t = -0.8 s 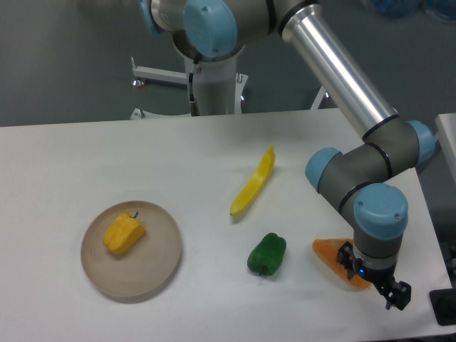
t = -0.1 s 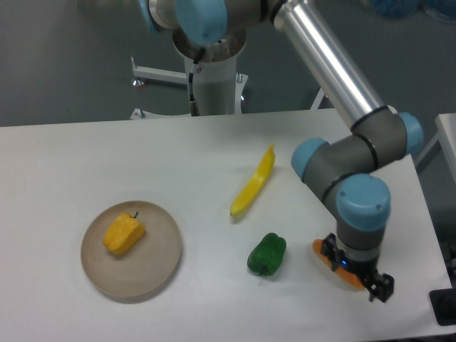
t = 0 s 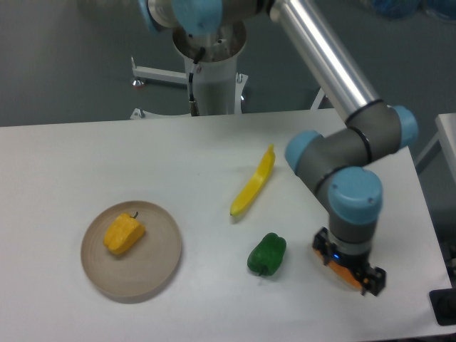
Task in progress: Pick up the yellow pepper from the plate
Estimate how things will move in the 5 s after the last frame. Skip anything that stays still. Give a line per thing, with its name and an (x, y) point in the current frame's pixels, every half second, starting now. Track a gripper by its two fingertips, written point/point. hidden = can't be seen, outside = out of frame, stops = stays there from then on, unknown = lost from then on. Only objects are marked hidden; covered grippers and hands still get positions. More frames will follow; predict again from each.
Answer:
yellow bell pepper: (124, 234) (124, 234) (124, 234) (124, 234) (124, 234) (124, 234) (124, 234) (125, 235) (137, 237) (198, 235) (263, 233)
gripper: (366, 290)/(331, 262) (284, 254)/(248, 232) (208, 234)/(171, 215) (163, 229)/(129, 211) (145, 228)/(113, 208) (141, 231)/(109, 211) (140, 233)/(111, 214) (137, 232)/(118, 219) (140, 235)/(122, 222) (210, 234)/(191, 220) (288, 227)/(267, 214)

